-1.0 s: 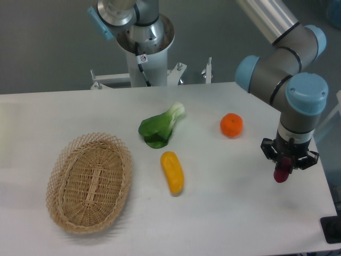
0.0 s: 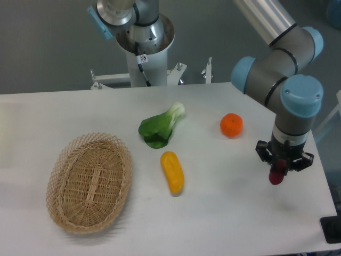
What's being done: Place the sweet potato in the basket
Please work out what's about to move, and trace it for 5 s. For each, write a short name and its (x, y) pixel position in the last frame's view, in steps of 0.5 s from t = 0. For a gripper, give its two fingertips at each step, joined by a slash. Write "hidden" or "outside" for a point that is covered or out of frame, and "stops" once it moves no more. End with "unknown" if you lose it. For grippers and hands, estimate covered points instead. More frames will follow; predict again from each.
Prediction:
purple sweet potato: (279, 170) (234, 186) (177, 194) (117, 189) (98, 187) (88, 177) (86, 173) stops
gripper: (286, 171)/(275, 168) (255, 185)/(244, 182) (182, 201)/(172, 196) (110, 192)/(102, 187) (99, 191)/(86, 181) (99, 196)/(77, 179) (159, 206)/(132, 191) (219, 201)/(189, 186) (261, 186)/(230, 172) (285, 174)/(255, 159) (300, 165)/(270, 150)

